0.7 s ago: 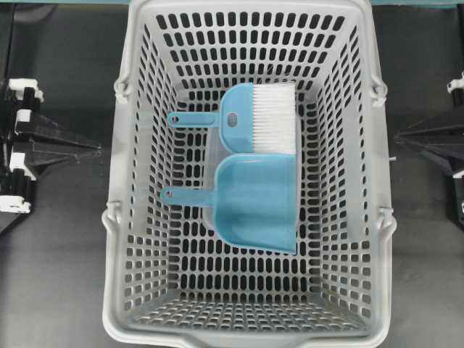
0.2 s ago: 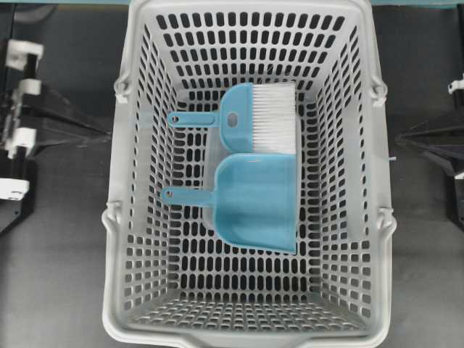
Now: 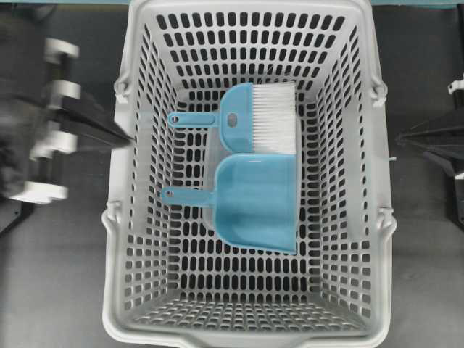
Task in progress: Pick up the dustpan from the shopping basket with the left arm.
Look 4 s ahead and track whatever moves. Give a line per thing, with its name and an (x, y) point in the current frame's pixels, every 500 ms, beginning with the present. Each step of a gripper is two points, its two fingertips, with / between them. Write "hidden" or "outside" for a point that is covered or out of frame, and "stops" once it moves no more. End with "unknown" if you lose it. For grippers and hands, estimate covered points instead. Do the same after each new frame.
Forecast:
blue dustpan: (245, 202) (245, 202) (245, 202) (245, 202) (249, 201) (253, 174) (253, 167) stops
robot's left gripper: (140, 135)/(140, 141) (205, 167)/(205, 173) (211, 166)/(204, 213) (210, 178)/(203, 227) (212, 190)/(209, 210) (210, 154)/(208, 179) stops
robot's right gripper: (407, 153)/(407, 142) (407, 156)/(406, 146) (407, 162)/(406, 151) (406, 165)/(405, 154) stops

